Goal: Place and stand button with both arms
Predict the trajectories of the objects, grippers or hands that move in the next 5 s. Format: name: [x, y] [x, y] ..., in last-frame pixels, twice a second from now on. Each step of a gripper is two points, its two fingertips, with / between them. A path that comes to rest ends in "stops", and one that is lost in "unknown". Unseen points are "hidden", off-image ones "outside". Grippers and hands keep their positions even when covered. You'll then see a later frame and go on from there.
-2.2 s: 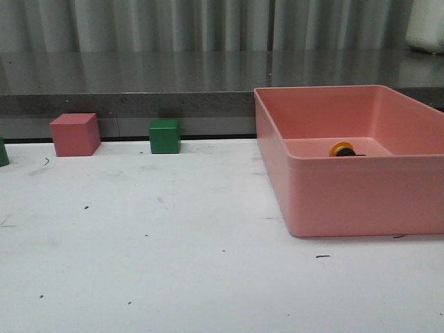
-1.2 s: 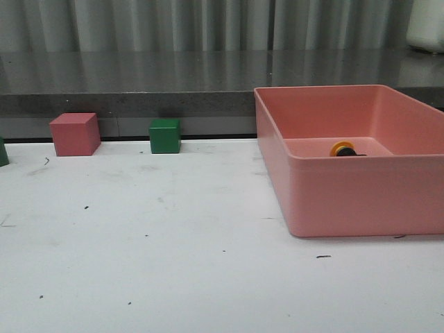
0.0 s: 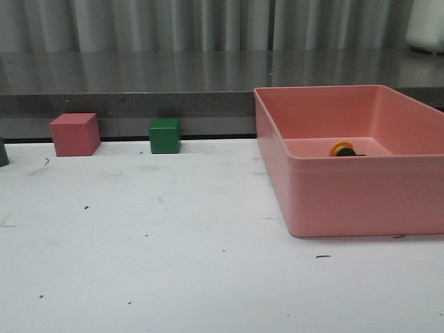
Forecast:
yellow-capped push button: [350, 159] [350, 159] [350, 159] [350, 159] [350, 159] [350, 159] [350, 159] [350, 158] [344, 130] [301, 127] [204, 160]
robot's right gripper: outside outside outside outside [438, 67]/outside [369, 116]/[416, 115] [340, 148]/[380, 144] [337, 172]/[372, 168] [341, 166]/[366, 164] [293, 82]/[321, 83] [131, 127]/[168, 127]

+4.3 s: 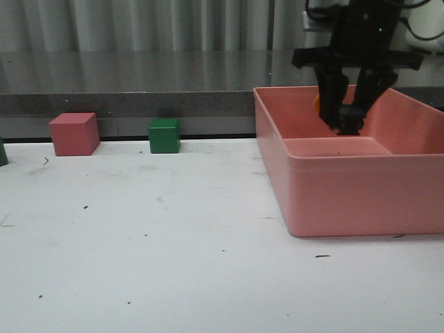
yellow-capped push button: [341, 114] [245, 147] [148, 179] [110, 203] [112, 213] [113, 217] stops
robot's right gripper: [325, 119]/[352, 119] [204, 86]/[236, 87] [93, 182]/[131, 181] [91, 214]/[126, 217] [91, 222]/[133, 226] [112, 111]/[158, 107] outside outside stops

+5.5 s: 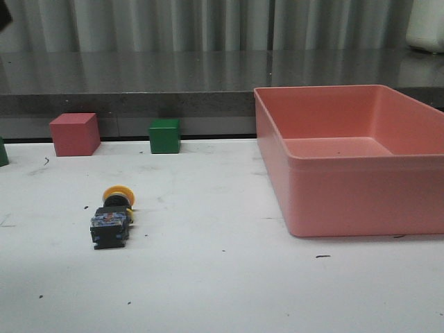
yellow-capped push button: [113, 217] [113, 217] [113, 217] [113, 217] [113, 217] [109, 193] [54, 145] [12, 112] [2, 121] [9, 127] [31, 168]
robot's left gripper: outside [27, 122]/[84, 124] [77, 149]/[127, 150] [88, 191]/[138, 190] [94, 223]/[141, 223] [113, 203]/[139, 203] [61, 132]/[87, 135] [11, 88]/[37, 91] outside/[4, 112] outside/[22, 113] [24, 165]/[50, 168]

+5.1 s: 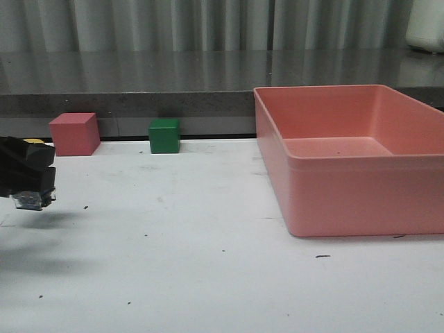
yellow-capped push button: [35, 175] [48, 181] [41, 189] [36, 195] stops
robot's left gripper: [27, 165]/[53, 168] [41, 171]/[66, 173] [22, 191]/[60, 195] outside/[32, 167] outside outside stops

